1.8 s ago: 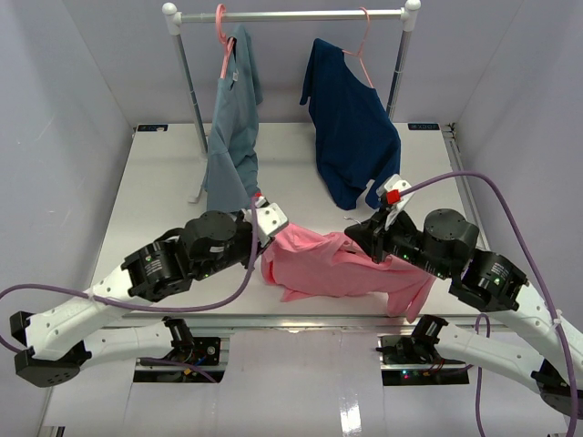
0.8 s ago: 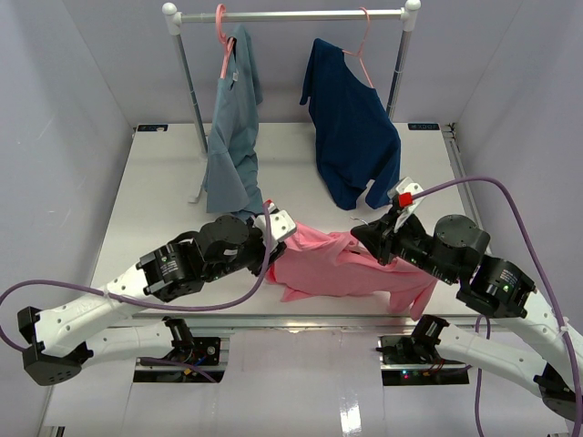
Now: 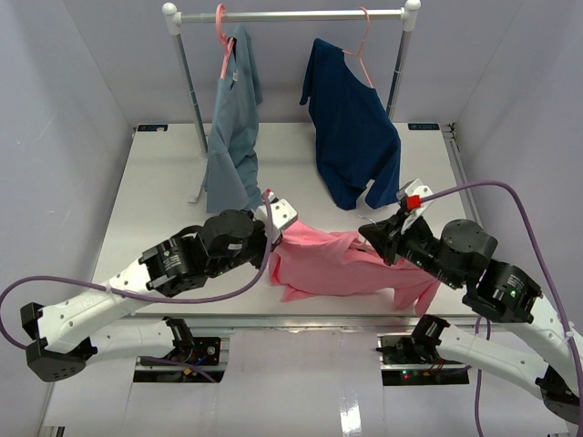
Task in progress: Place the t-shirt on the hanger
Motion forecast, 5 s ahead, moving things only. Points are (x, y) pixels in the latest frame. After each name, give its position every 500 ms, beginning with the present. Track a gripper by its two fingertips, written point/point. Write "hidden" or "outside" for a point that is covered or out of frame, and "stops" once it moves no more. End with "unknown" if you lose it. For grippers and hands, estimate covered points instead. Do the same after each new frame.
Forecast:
pink t-shirt: (350, 266) (345, 263) (348, 244) (354, 232) (358, 228) (362, 228) (373, 231) (387, 235) (376, 247) (372, 252) (368, 253)
pink hanger with metal hook: (361, 247) (365, 251) (368, 225) (376, 209) (383, 206) (392, 206) (404, 205) (411, 206) (389, 215) (387, 221) (382, 222)
robot's left gripper: (280, 239)/(280, 239) (269, 228)/(269, 228) (248, 215)/(266, 234) (270, 237)/(281, 246) (278, 236)/(292, 246) (289, 244)/(289, 244) (273, 254)/(273, 254) (258, 249)/(274, 257) (293, 222)/(307, 234) (288, 222)/(288, 222) (245, 197)/(251, 199)
robot's right gripper: (359, 227)/(360, 227) (367, 235)/(367, 235) (369, 212)/(369, 212) (381, 182)/(381, 181) (388, 176)/(388, 176) (397, 172)/(397, 172) (411, 157)/(412, 156) (420, 156)/(420, 156) (386, 172)/(386, 172) (382, 181)/(383, 181) (384, 187)/(384, 187)

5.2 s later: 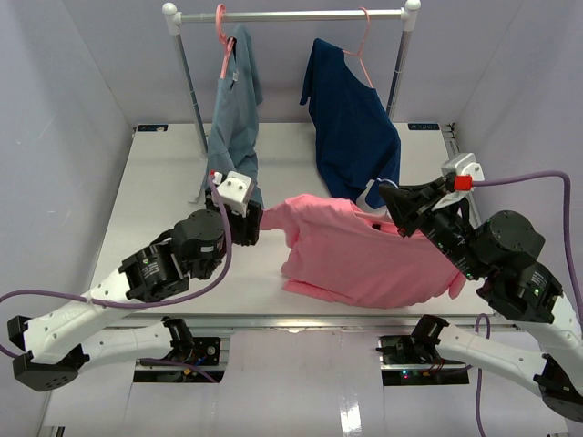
pink t-shirt: (366, 253) (359, 240) (363, 239) (365, 234) (366, 231) (366, 231) (366, 243) (367, 247) (359, 250) (361, 253) (364, 256)
pink hanger with metal hook: (379, 221) (368, 205) (372, 203) (377, 197) (379, 189) (376, 189) (377, 207) (378, 213) (374, 216) (369, 220) (375, 227)
robot's left gripper: (238, 200)/(261, 209) (267, 218)/(285, 228) (284, 224)/(301, 234) (307, 231)/(307, 231) (287, 242)/(287, 242) (285, 249)/(295, 257) (265, 215)/(281, 226) (273, 223)/(273, 223) (241, 206)/(260, 214) (260, 216)/(274, 229) (287, 235)/(287, 235)
robot's right gripper: (377, 184)/(378, 184) (366, 164)/(367, 164) (373, 161)/(373, 161) (377, 154)/(377, 154) (388, 141)/(388, 141) (382, 141)/(382, 141) (375, 166)/(375, 166) (380, 176)/(380, 176) (376, 185)/(376, 185) (366, 188)/(366, 188) (370, 193)/(370, 193)

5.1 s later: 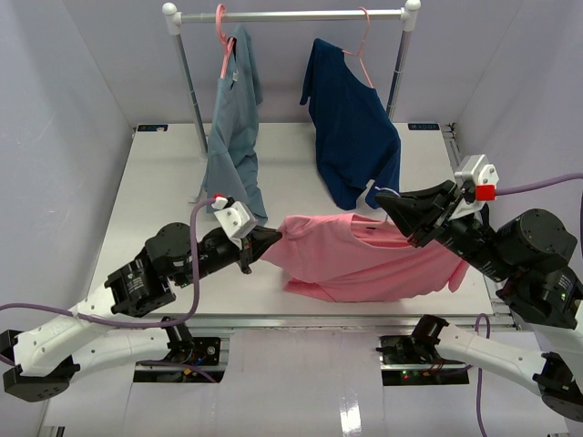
pink t-shirt: (364, 257) (349, 258) (353, 257) (364, 254) (363, 251) (363, 249) (361, 253) (351, 258) (343, 267) (340, 270) (338, 271)
pink hanger with metal hook: (377, 229) (370, 231) (374, 231) (378, 227) (377, 223) (381, 221) (372, 223) (354, 226) (351, 234) (345, 240) (343, 241)
robot's left gripper: (282, 233)/(282, 233) (264, 224)/(264, 224) (237, 212)/(248, 218) (262, 219)/(275, 231) (262, 216)/(262, 216) (245, 211)/(249, 213) (244, 205)/(262, 220) (270, 204)/(285, 227) (303, 215)/(312, 242) (328, 234)/(330, 251) (338, 235)/(340, 251)
robot's right gripper: (375, 194)/(375, 194) (369, 202)/(369, 202) (383, 203)/(383, 203) (376, 197)/(376, 197) (383, 187)/(383, 187) (383, 186)/(383, 186) (370, 187)/(370, 187) (344, 196)/(344, 196) (339, 206)/(339, 206) (332, 211)/(332, 211) (329, 213)/(329, 213)

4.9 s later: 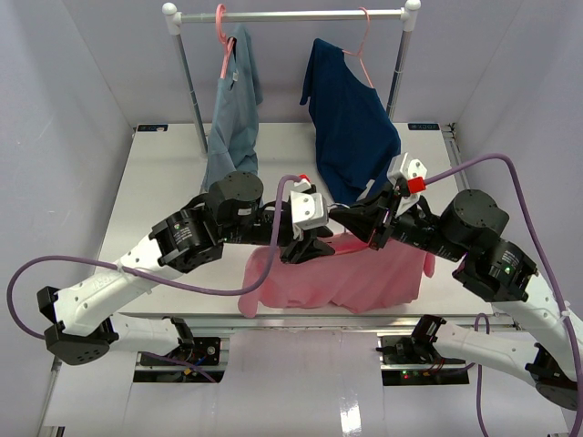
pink t-shirt: (339, 270) (337, 272) (339, 271) (323, 265) (307, 263) (281, 271) (272, 278) (271, 273) (268, 268) (267, 267) (269, 274)
pink hanger with metal hook: (343, 240) (343, 243) (341, 241) (320, 232) (300, 234) (274, 247) (267, 253) (263, 249) (256, 244) (254, 243) (263, 249)
robot's left gripper: (333, 236)/(335, 252) (345, 235)/(347, 250) (350, 241)/(350, 242) (325, 229)/(325, 230) (305, 231)/(305, 232) (273, 247)/(273, 248) (272, 254)/(272, 256) (266, 251)/(266, 253) (258, 240)/(259, 241) (257, 242)/(257, 243) (271, 254)/(272, 255)
robot's right gripper: (329, 211)/(329, 211) (329, 213)/(329, 213) (330, 215)/(332, 210) (371, 196)/(384, 188) (370, 208)/(379, 203) (387, 240)/(390, 236) (358, 249)/(359, 246) (366, 242)/(366, 242) (393, 233)/(393, 232) (377, 245)/(384, 240) (357, 240)/(363, 232)

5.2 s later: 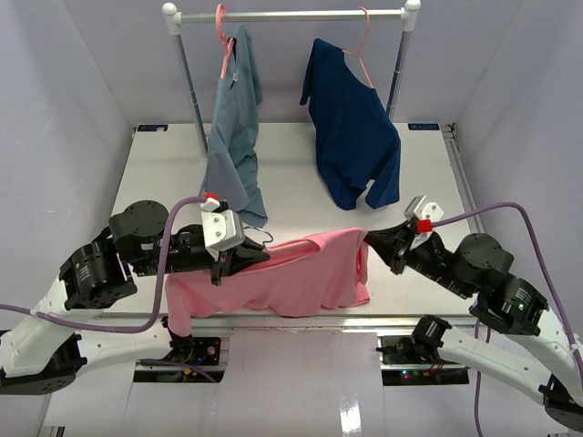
pink t-shirt: (270, 278) (272, 273) (269, 268) (270, 279) (272, 292) (275, 296) (282, 293) (296, 275) (316, 232) (318, 191) (304, 171)
pink hanger with metal hook: (267, 252) (262, 249) (254, 245) (262, 254) (273, 268) (278, 272) (287, 266) (302, 240) (325, 186) (328, 138) (301, 117)
robot's left gripper: (270, 254)/(270, 255) (263, 248)/(263, 250) (256, 241)/(256, 243) (268, 257)/(268, 258) (277, 270)/(277, 272) (282, 273)/(282, 274) (287, 270)/(288, 271) (256, 216)/(274, 254) (223, 200)/(255, 224) (235, 214)/(265, 232) (231, 224)/(260, 239)
robot's right gripper: (362, 233)/(362, 232) (389, 220)/(389, 220) (392, 231)/(392, 231) (372, 242)/(390, 218) (335, 274)/(338, 239) (327, 288)/(325, 259) (327, 275)/(327, 273) (339, 256)/(339, 254) (362, 208)/(364, 207) (346, 150)/(348, 149) (320, 149)/(322, 148)

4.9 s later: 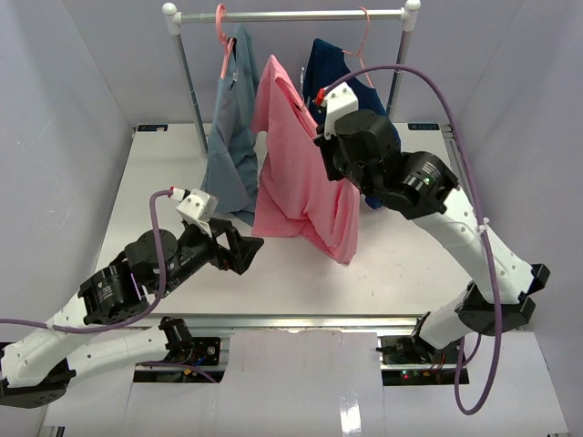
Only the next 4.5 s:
pink t-shirt: (304, 171) (298, 158) (292, 136) (287, 114) (294, 112) (296, 111) (297, 113) stops
pink hanger with metal hook: (303, 118) (294, 97) (291, 74) (293, 54) (303, 51) (305, 51) (301, 54) (300, 59) stops
robot's left gripper: (232, 222)/(262, 238) (220, 229)/(248, 245) (222, 235)/(249, 253) (223, 236)/(248, 256) (230, 240)/(254, 261) (229, 240)/(253, 262) (233, 244)/(251, 270) (266, 226)/(292, 244) (272, 229)/(297, 247) (260, 237)/(282, 258)
robot's right gripper: (325, 152)/(327, 151) (315, 122)/(316, 122) (306, 106)/(307, 105) (307, 84)/(309, 84) (321, 81)/(322, 81) (313, 81)/(315, 81) (305, 96)/(332, 88) (350, 124)/(381, 113) (355, 219)/(383, 213) (352, 237)/(379, 227)

